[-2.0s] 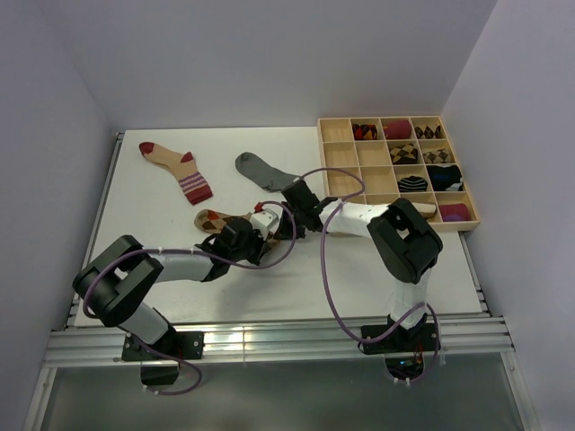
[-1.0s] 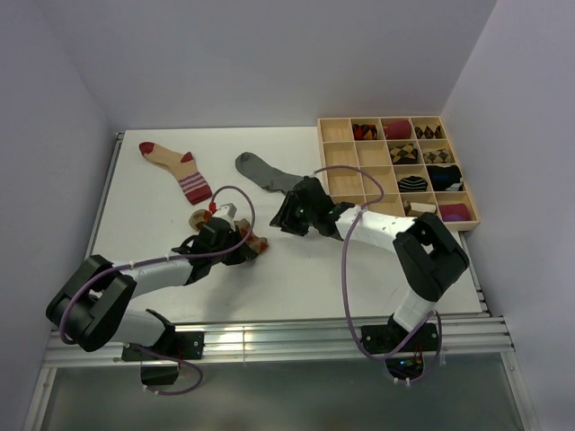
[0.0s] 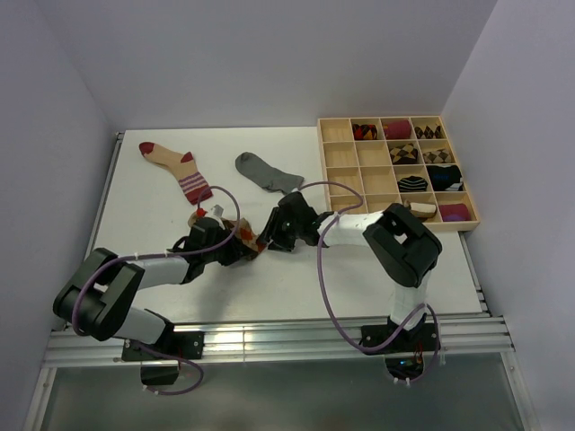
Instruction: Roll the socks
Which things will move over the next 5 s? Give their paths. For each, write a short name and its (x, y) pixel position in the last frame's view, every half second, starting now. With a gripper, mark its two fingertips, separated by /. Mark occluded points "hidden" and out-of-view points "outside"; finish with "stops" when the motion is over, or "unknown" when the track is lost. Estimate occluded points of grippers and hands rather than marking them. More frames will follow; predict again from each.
robot's left gripper: (252, 252)/(252, 252) (250, 253)/(254, 251) (240, 248)/(255, 247) (249, 246)/(266, 253) (251, 246)/(267, 252) (259, 246)/(259, 247) (260, 246)/(261, 246) (258, 241)/(258, 241) stops
robot's right gripper: (257, 242)/(268, 247) (260, 243)/(260, 243) (262, 242)/(262, 242) (262, 243)/(262, 243) (262, 243)/(262, 243) (264, 240)/(264, 240) (262, 228)/(274, 234) (264, 221)/(280, 230) (262, 232)/(276, 240) (258, 232)/(269, 239) (260, 234)/(262, 235)

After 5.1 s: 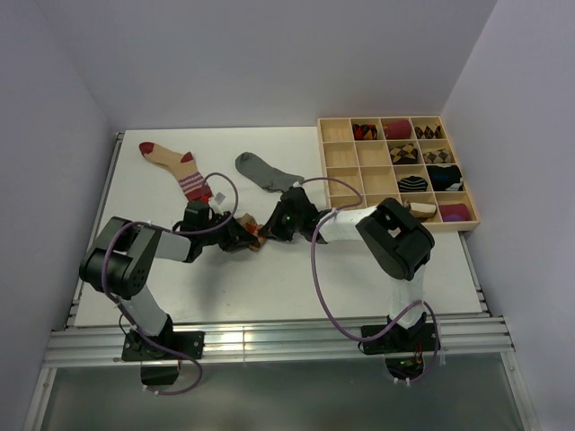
robot's left gripper: (254, 241)/(256, 239) (245, 241)/(256, 239) (252, 238)/(266, 242) (254, 242)/(265, 246) (259, 243)/(260, 243) (254, 239)/(254, 239) (251, 239)/(251, 239) (251, 239)/(251, 239) (252, 239)/(252, 239) (240, 242)/(253, 237) (244, 230)/(266, 235)
robot's right gripper: (261, 234)/(263, 235) (262, 235)/(264, 236) (262, 236)/(265, 237) (262, 236)/(264, 237) (262, 235)/(264, 236) (256, 220)/(270, 228) (257, 222)/(272, 230) (256, 228)/(269, 235) (255, 229)/(260, 231) (260, 231)/(260, 231) (261, 234)/(261, 234)

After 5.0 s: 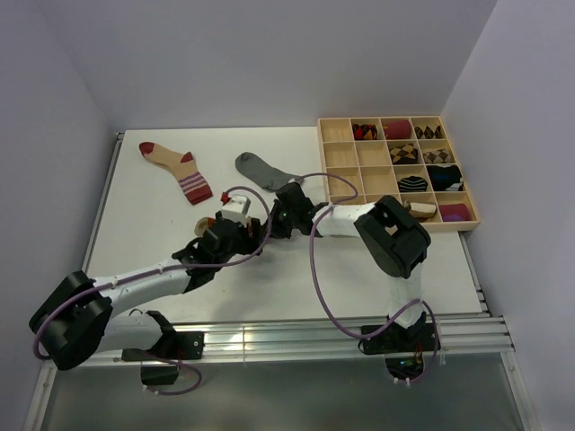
robot's left gripper: (243, 229)/(264, 234) (248, 239)/(266, 247) (254, 246)/(257, 247) (253, 247)/(257, 248) (250, 236)/(264, 241) (253, 243)/(264, 247) (259, 243)/(259, 243) (256, 240)/(256, 240) (247, 241)/(247, 241) stops
robot's right gripper: (261, 234)/(261, 234) (260, 235)/(261, 236) (260, 236)/(261, 236) (260, 237)/(261, 237) (260, 237)/(261, 238) (260, 237)/(260, 238) (261, 236)/(262, 236) (256, 216)/(270, 223) (258, 214)/(274, 223) (252, 231)/(266, 238) (245, 229)/(258, 236)

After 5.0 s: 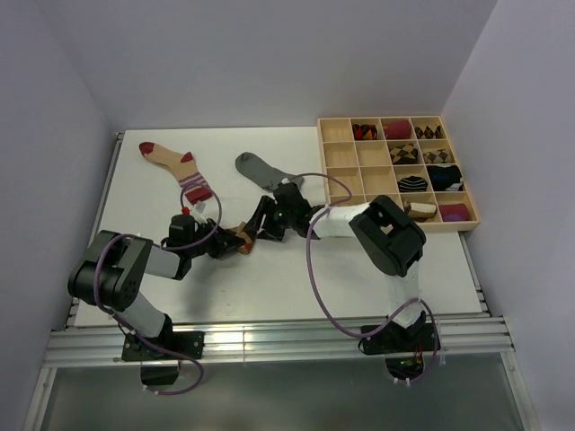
tan and orange argyle sock: (230, 238) (230, 238) (236, 237) (238, 237) (240, 237) (243, 235) (242, 235) (237, 239) (236, 243) stops
robot's left gripper: (244, 242)/(244, 242) (243, 243)/(245, 241) (242, 244)/(253, 240) (254, 241)/(269, 246) (260, 241)/(267, 243) (266, 242)/(266, 242) (252, 239)/(252, 239) (245, 243)/(245, 243) (245, 246)/(245, 246) (244, 251)/(245, 249) (241, 252)/(248, 242)
robot's right gripper: (244, 229)/(258, 236) (249, 233)/(249, 233) (262, 232)/(263, 232) (269, 233)/(269, 234) (269, 233)/(270, 233) (270, 227)/(281, 233) (265, 215)/(280, 225) (257, 229)/(272, 237) (246, 230)/(261, 235) (242, 232)/(253, 235) (251, 234)/(251, 234)

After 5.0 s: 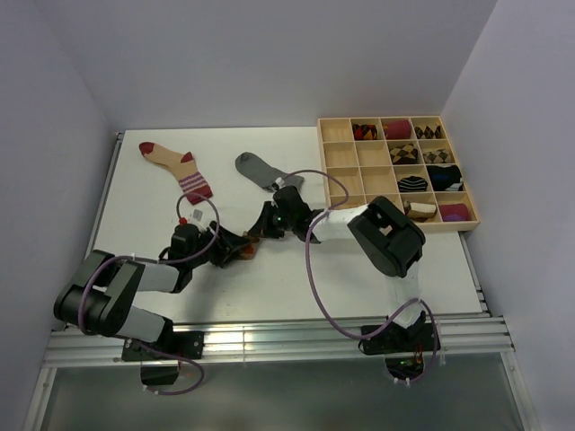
tan and orange argyle sock: (239, 247) (246, 242) (251, 238) (251, 238) (253, 239) (254, 241) (255, 239) (253, 238) (251, 238) stops
robot's left gripper: (241, 251)/(248, 241) (246, 234)/(258, 227) (256, 234)/(273, 240) (256, 244)/(271, 251) (237, 230)/(255, 231) (235, 232)/(250, 229) (240, 223)/(256, 220) (241, 222)/(257, 220) (243, 215)/(261, 216) (252, 237)/(271, 244) (252, 246)/(266, 252)
robot's right gripper: (251, 234)/(251, 234) (270, 230)/(271, 231) (275, 231)/(276, 231) (274, 231)/(276, 232) (273, 231)/(274, 232) stops

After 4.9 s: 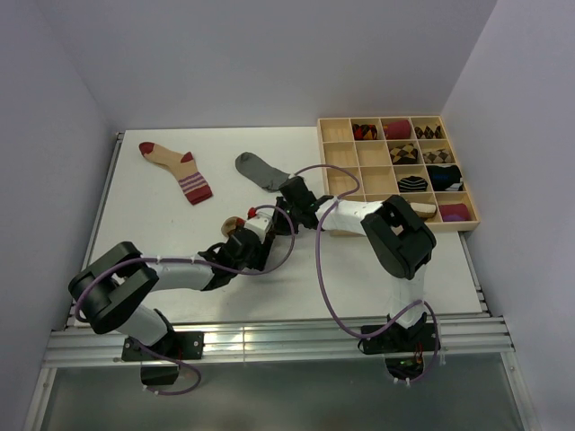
robot's left gripper: (251, 246)/(267, 253) (253, 245)/(264, 249) (247, 238)/(263, 243) (241, 233)/(255, 235) (235, 228)/(249, 228) (239, 226)/(252, 225) (242, 224)/(255, 223) (243, 212)/(259, 214) (252, 235)/(267, 241) (252, 241)/(261, 244) (249, 239)/(253, 240)

